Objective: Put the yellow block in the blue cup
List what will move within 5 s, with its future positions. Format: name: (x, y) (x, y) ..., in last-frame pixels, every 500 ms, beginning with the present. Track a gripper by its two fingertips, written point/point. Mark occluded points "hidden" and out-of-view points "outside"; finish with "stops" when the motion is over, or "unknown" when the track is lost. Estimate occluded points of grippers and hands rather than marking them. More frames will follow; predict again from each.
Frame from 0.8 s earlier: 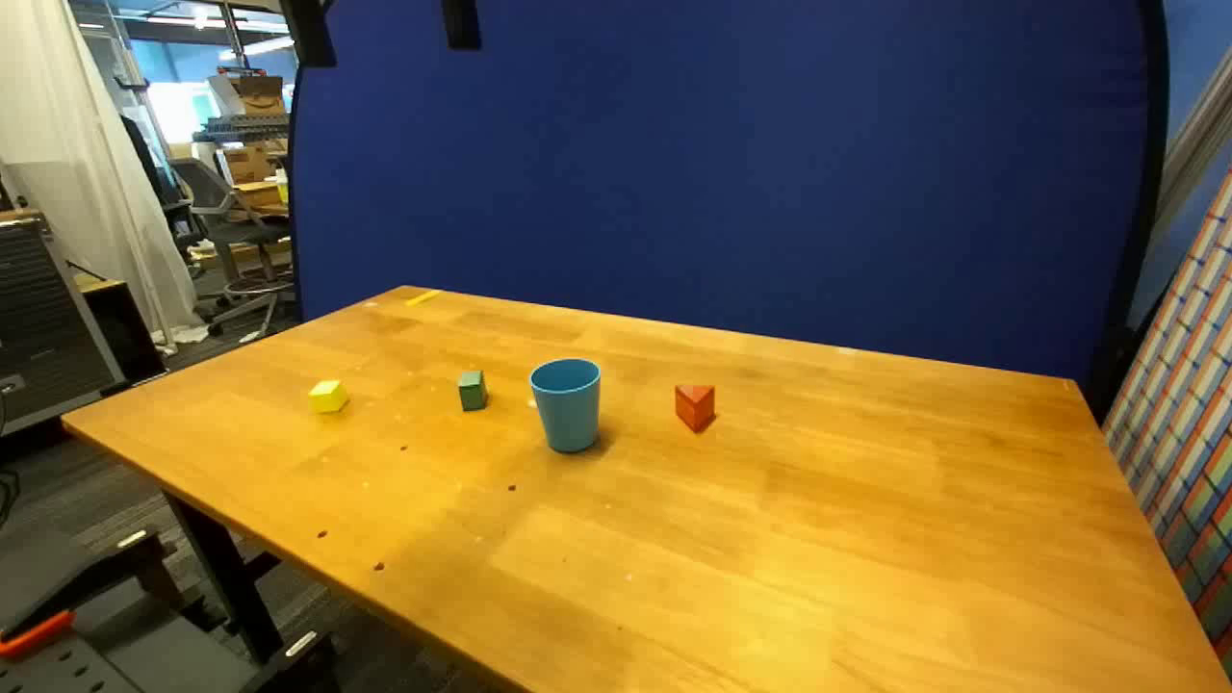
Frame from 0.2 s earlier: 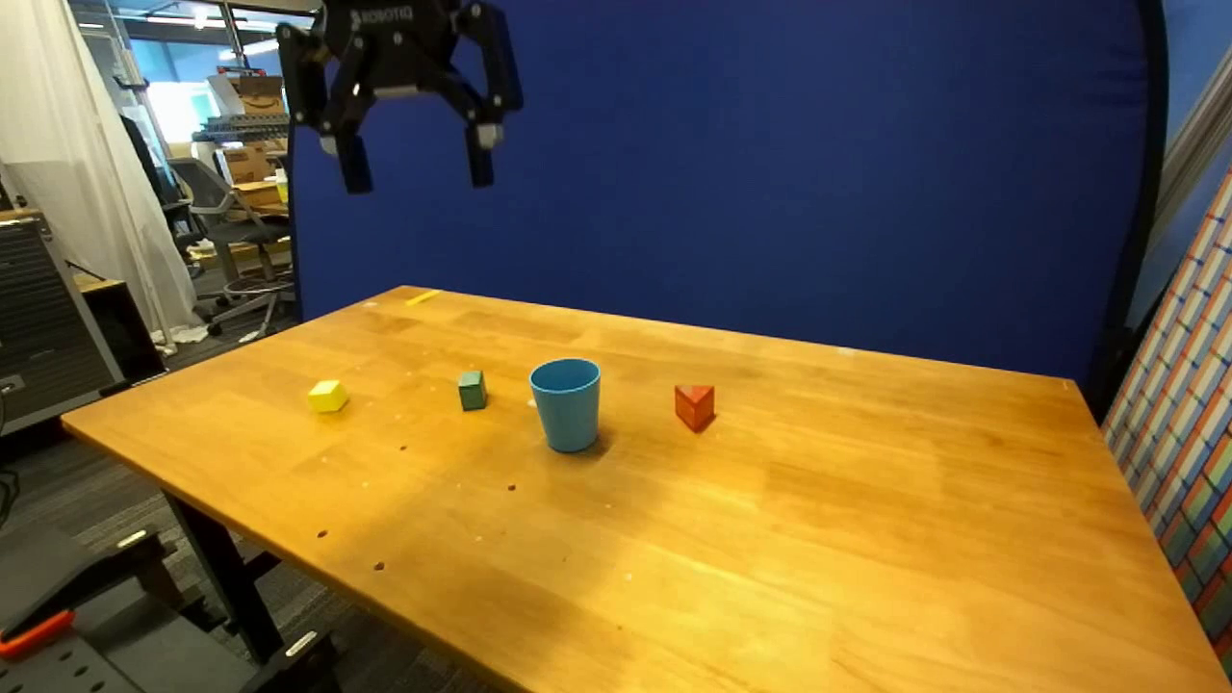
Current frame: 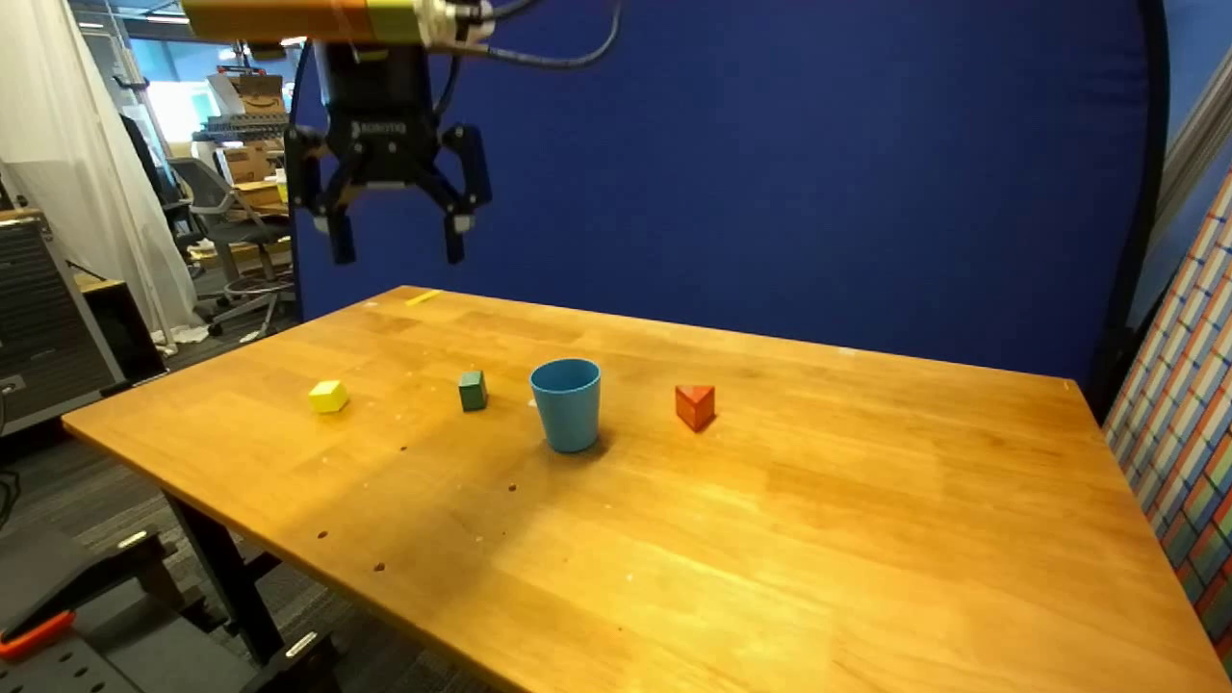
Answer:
yellow block: (327, 397) (328, 396) (335, 391) (338, 384) (327, 385) (313, 388) (319, 390) (331, 390) (412, 354) (504, 318) hidden
gripper: (457, 260)/(353, 263) (412, 359)/(329, 362) (397, 397)/(327, 402) (392, 396)/(325, 399) (344, 385)/(277, 389) (330, 389)/(293, 392) (356, 386)/(291, 393) (350, 391)/(313, 395) (432, 354)/(407, 360) (537, 307)/(510, 315) (579, 331)/(552, 338)

